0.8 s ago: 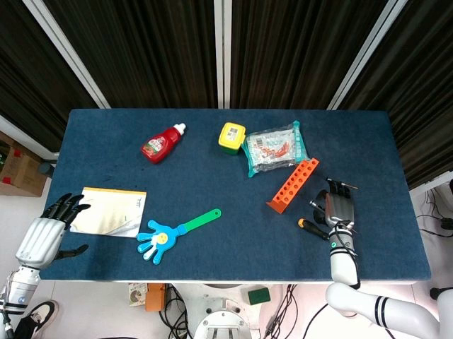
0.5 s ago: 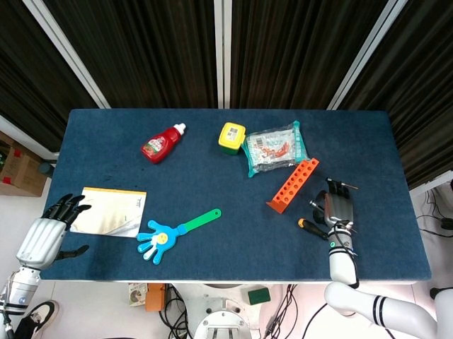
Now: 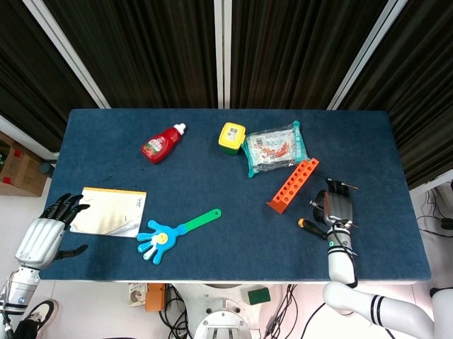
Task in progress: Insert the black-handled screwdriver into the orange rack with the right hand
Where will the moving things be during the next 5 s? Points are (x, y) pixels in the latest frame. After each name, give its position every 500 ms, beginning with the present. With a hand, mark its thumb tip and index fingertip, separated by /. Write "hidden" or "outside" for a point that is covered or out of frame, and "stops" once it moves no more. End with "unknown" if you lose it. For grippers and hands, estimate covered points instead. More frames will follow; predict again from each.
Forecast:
clear test tube with white cap: (322, 209) (329, 198) (331, 180) (308, 163) (309, 166) (308, 167) (308, 168) (308, 171) (307, 174) stops
right robot hand: (314, 208)/(315, 200) (322, 196)/(323, 188) (328, 179)/(330, 169) (307, 162)/(311, 153) (310, 165)/(313, 155) (310, 166)/(313, 157) (309, 167)/(313, 158) (309, 170)/(314, 161) (310, 173)/(314, 164) (308, 174)/(312, 164) (305, 173)/(310, 163)

